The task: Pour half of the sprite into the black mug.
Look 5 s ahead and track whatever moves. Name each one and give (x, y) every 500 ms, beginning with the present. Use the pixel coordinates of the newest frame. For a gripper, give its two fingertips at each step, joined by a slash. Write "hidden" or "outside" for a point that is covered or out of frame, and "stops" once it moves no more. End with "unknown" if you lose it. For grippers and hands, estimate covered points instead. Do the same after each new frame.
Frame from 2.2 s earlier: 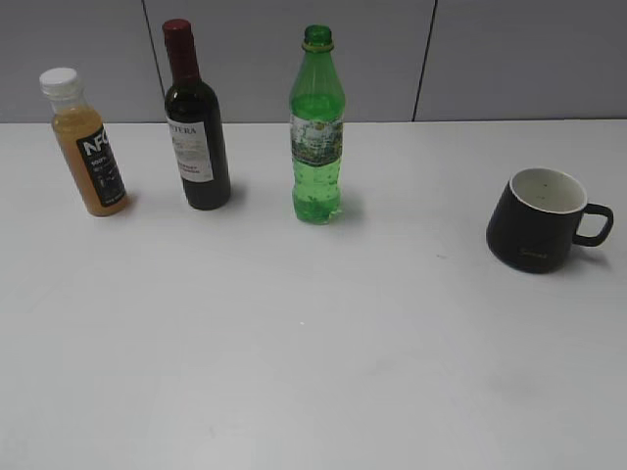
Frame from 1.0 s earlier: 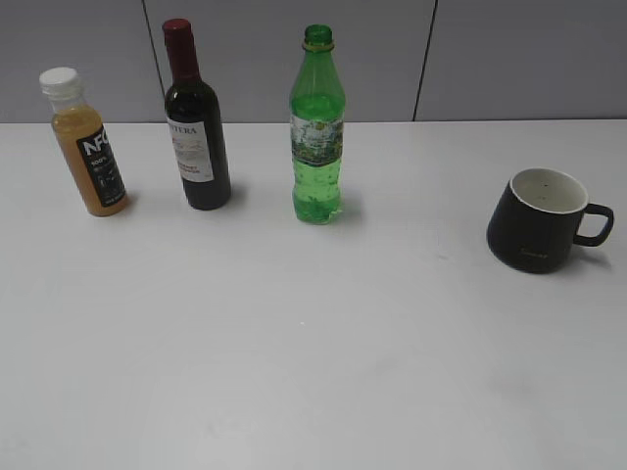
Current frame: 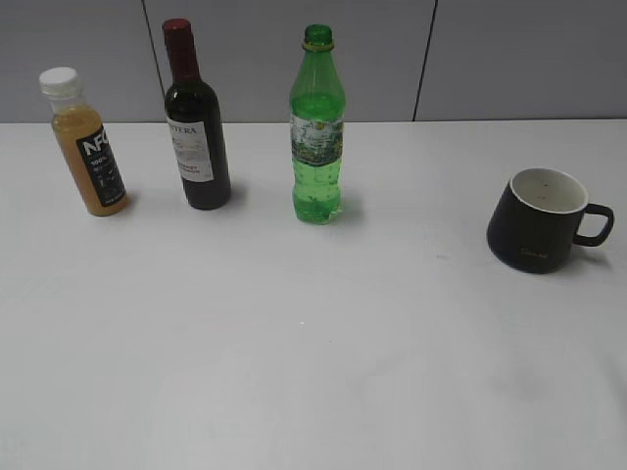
robot's right gripper: outside (610, 168)/outside (612, 193)/outside (613, 251)/outside (618, 254)/outside (595, 252)/outside (596, 242)/outside (609, 233)/outside (597, 231)/outside (590, 229)/outside (589, 223)/outside

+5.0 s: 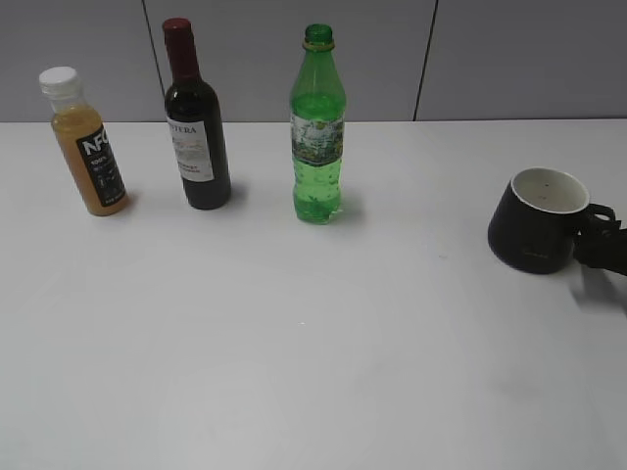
black mug: (542, 220) (542, 220) (547, 224) (529, 220) (453, 237) (342, 262) (287, 275) (266, 285) (245, 296) (269, 299) (285, 301)
robot's right gripper: (590, 222)/outside (584, 218)/(625, 218) (594, 217)/(601, 217) (572, 200)/(577, 199) (484, 200)/(488, 198) (344, 201)/(347, 197) (243, 213)/(245, 208) (233, 255)/(234, 251) (240, 242)/(243, 238) (278, 244)/(280, 240) (280, 252)/(282, 244)

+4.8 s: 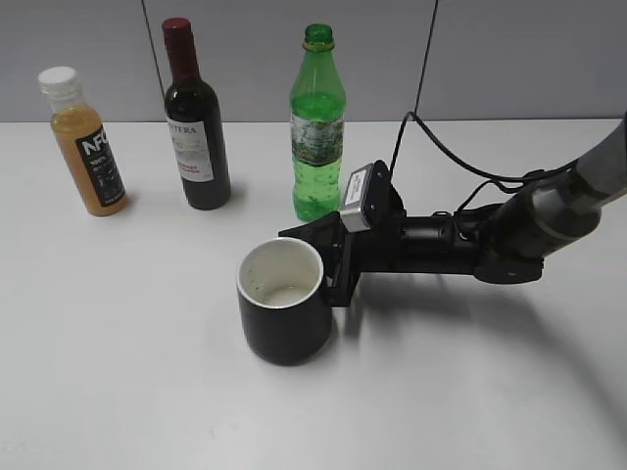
robot's right gripper: (277, 248)/(279, 244) (290, 247)/(294, 236) (311, 251)/(315, 238) (347, 235)/(350, 218) (428, 157)/(453, 132) (561, 53)/(625, 35) (624, 67)/outside outside outside outside outside

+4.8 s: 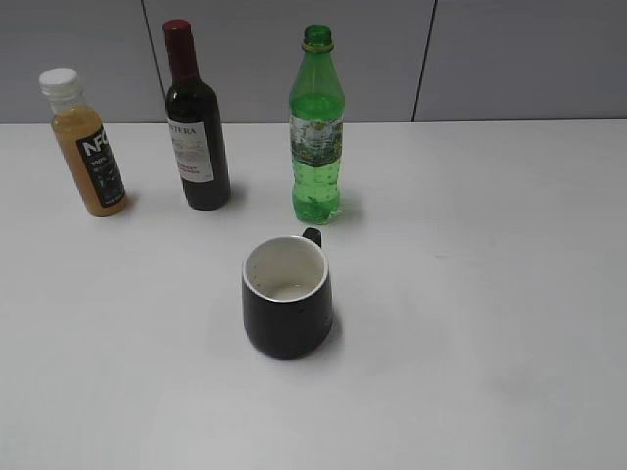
robot's left gripper: outside outside outside outside outside outside outside outside outside/(27, 89) (119, 103)/(174, 124) (196, 109)/(237, 135)

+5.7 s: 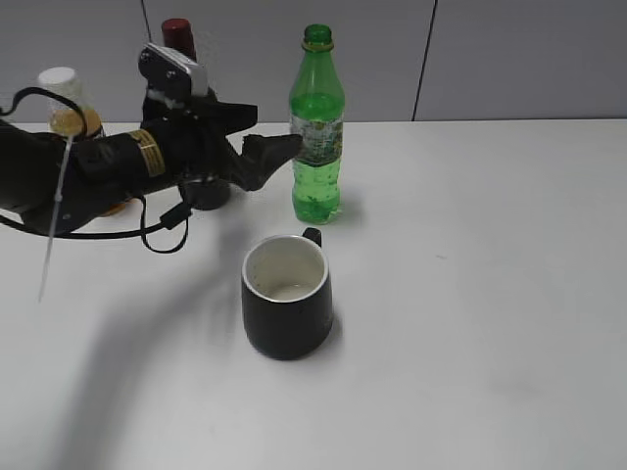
green Sprite bottle: (317, 132) (317, 132) (317, 132) (317, 132) (316, 131) (304, 118) (256, 124) (174, 151) (107, 176) (115, 192) (117, 199)
robot's left gripper: (255, 113)/(295, 142) (285, 120)/(323, 148) (309, 122)/(346, 148) (317, 130)/(352, 153) (323, 135)/(347, 150) (312, 129)/(337, 144) (280, 120)/(309, 137) (170, 144)/(204, 160) (106, 184)/(144, 203) (100, 195)/(136, 224) (94, 181)/(124, 219)

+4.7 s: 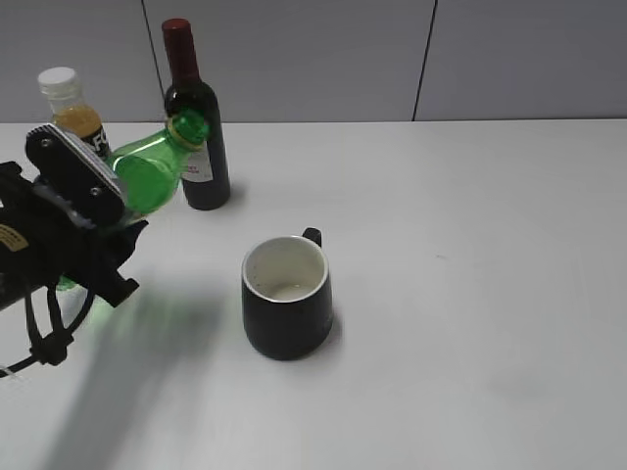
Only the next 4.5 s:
green Sprite bottle: (119, 200) (116, 198) (118, 200) (120, 202) (119, 199) (108, 189) (100, 184) (97, 180) (100, 180) (104, 179)
robot's left gripper: (103, 189)/(136, 223) (92, 171)/(119, 212) (88, 151)/(109, 194) (103, 151)/(116, 195) (116, 162)/(124, 205) (107, 152)/(114, 195) (102, 145)/(108, 188) (98, 143)/(105, 186) (100, 142)/(108, 185) (99, 142)/(111, 185)

